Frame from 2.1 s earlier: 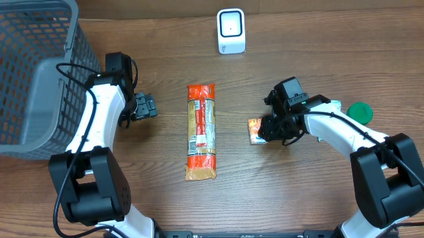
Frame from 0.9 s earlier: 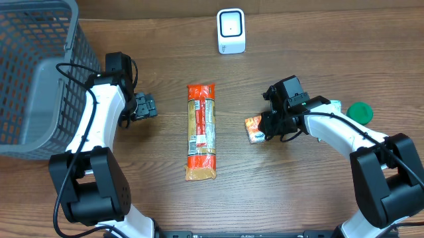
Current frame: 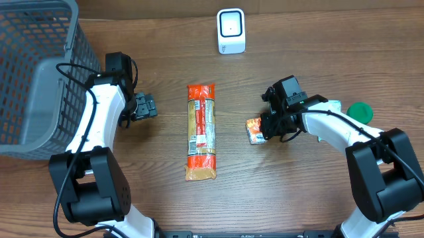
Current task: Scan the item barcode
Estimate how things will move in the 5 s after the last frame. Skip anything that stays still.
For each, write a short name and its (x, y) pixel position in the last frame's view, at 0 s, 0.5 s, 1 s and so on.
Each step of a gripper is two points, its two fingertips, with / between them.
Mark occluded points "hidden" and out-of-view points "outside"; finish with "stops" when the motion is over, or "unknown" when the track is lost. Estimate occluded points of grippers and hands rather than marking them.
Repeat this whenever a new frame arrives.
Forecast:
small orange packet: (256, 131) (264, 107) (275, 83) (286, 59) (292, 37) (295, 33) (296, 38) (295, 46) (296, 55) (289, 35) (275, 13)
robot's right gripper: (263, 130)/(263, 130) (270, 105)/(270, 105) (284, 61)/(284, 61) (294, 56)/(294, 56) (302, 35)/(302, 35) (304, 34)/(304, 34) (307, 37)/(307, 37) (305, 42)/(305, 42) (302, 56)/(302, 56) (309, 32)/(309, 32) (270, 6)/(270, 6)

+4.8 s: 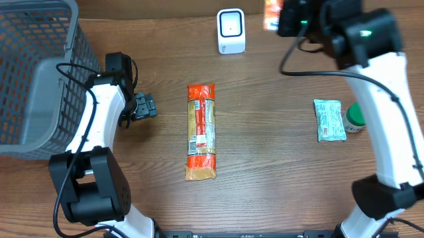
small orange packet: (275, 13) hidden hidden hidden (231, 13) (230, 12) (235, 9) (272, 44) (303, 83) (307, 123) (307, 123)
robot's right gripper: (286, 12)/(286, 12) (265, 7)/(265, 7) (252, 10)/(252, 10) (237, 13)/(237, 13) (235, 18)/(235, 18) (231, 19)/(231, 19) (237, 9)/(237, 9) (263, 12)/(263, 12) (313, 80)/(314, 79) (306, 111)/(325, 112) (246, 101)/(263, 101)

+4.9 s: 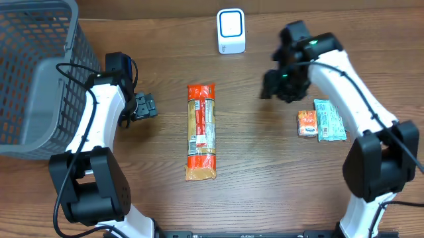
red stick sachet: (200, 122) (200, 122) (200, 122) (200, 122) (200, 122) (203, 109) (217, 112) (249, 105) (262, 104) (267, 79) (266, 49)
robot's right gripper: (264, 98)/(282, 98) (213, 122)/(222, 122) (202, 138)/(209, 137) (202, 132)/(209, 131) (207, 136)/(207, 136) (212, 123)/(212, 123) (229, 127)/(229, 127) (261, 115)/(261, 115) (271, 127)/(271, 127) (283, 83)/(283, 83) (281, 56)/(281, 56)

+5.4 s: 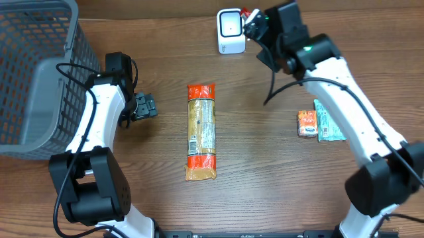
red stick sachet: (255, 30) (249, 14) (244, 15) (245, 20) (246, 27) (245, 29) (244, 33) (243, 28) (244, 28) (246, 30) (247, 31)
robot's right gripper: (272, 42)/(272, 42) (265, 26)/(265, 26) (258, 26)/(258, 26) (258, 30)/(258, 30) (256, 35)/(256, 35) (254, 38)/(254, 38) (254, 40)/(254, 40) (253, 35)/(253, 35) (255, 32)/(255, 32) (258, 39)/(258, 39) (257, 40)/(257, 40)

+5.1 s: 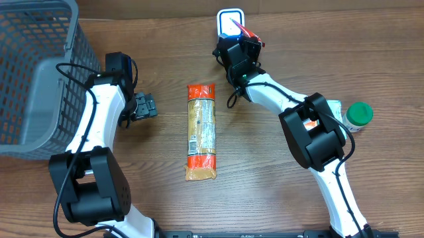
red stick sachet: (247, 32) (247, 30) (258, 26) (293, 53) (323, 110) (327, 124) stops
spaghetti pack with orange ends: (201, 132) (201, 132) (201, 132) (201, 132) (201, 132) (201, 132) (201, 132) (201, 132) (201, 132) (202, 131) (210, 127)
robot's right gripper: (256, 39)/(256, 39) (254, 34)/(254, 34) (259, 35)/(259, 35) (309, 81)/(309, 81) (330, 119)/(330, 119) (313, 126)/(333, 126) (247, 119)/(264, 122) (194, 146)/(211, 143) (192, 161)/(194, 160) (199, 163)/(201, 163) (212, 160)/(214, 160)

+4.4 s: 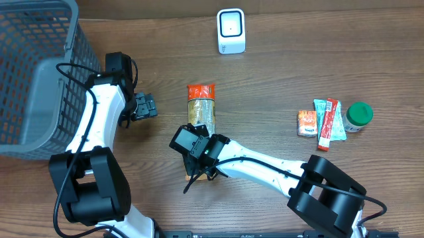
spaghetti pack with orange ends: (201, 132) (208, 128) (216, 124) (223, 121) stops
robot's right gripper: (198, 164)/(200, 163) (206, 161)/(209, 160) (236, 143)/(240, 143) (259, 113)/(270, 110) (224, 102)/(239, 89) (216, 122)/(233, 103) (220, 127)/(233, 112) (220, 131)/(236, 112) (217, 129)/(233, 110) (221, 126)/(237, 109) (220, 125)/(234, 109)

